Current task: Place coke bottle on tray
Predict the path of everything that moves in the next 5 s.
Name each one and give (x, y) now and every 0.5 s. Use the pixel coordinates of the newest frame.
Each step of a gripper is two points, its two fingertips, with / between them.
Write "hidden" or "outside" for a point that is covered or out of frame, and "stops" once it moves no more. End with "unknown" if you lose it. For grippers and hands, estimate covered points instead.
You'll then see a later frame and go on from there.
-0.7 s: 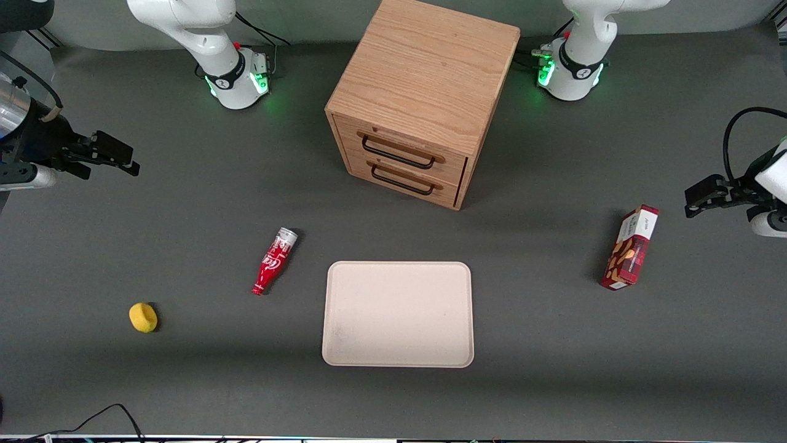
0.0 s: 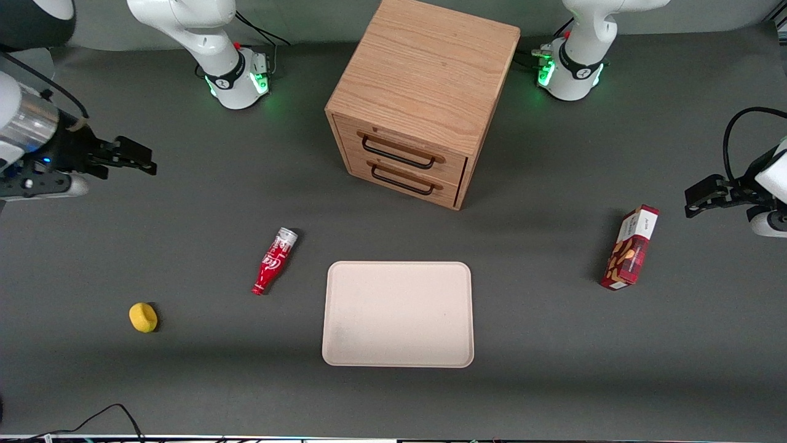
red coke bottle: (274, 260) (274, 260) (274, 260) (274, 260) (274, 260) (274, 260) (274, 260) (274, 260) (264, 258) (233, 243) (182, 212)
gripper: (112, 175)/(156, 171) (185, 202)/(226, 200) (231, 245)/(268, 254) (255, 257)/(287, 266) (258, 250)/(288, 260) (258, 254)/(285, 267) (260, 256)/(285, 269) (266, 259)/(281, 267) (260, 261)/(276, 270) (231, 244)/(250, 252) (150, 202)/(175, 207)

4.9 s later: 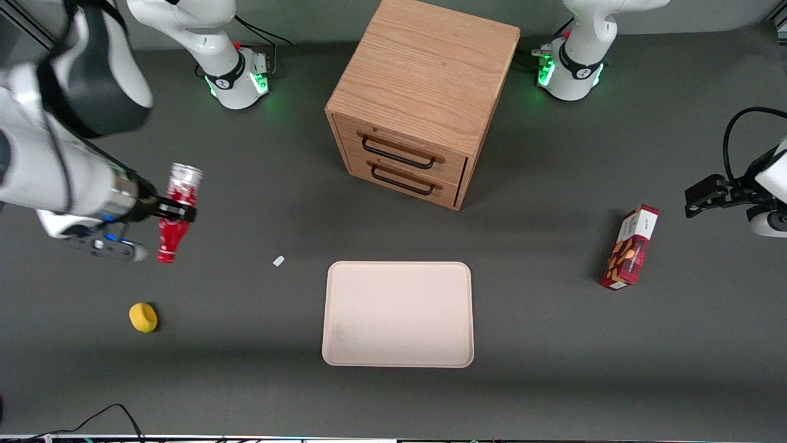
red coke bottle: (177, 210) (202, 221) (240, 239) (319, 282) (344, 300) (346, 306) (346, 306) (351, 306) (352, 306) stops
gripper: (170, 211)/(194, 216) (130, 198)/(157, 201) (236, 238)/(261, 239) (313, 287)/(335, 288) (332, 299)/(353, 300) (333, 307)/(353, 307) (328, 309)/(358, 309) (326, 310)/(359, 310) (326, 310)/(359, 310) (325, 308)/(358, 308) (320, 301)/(355, 303)

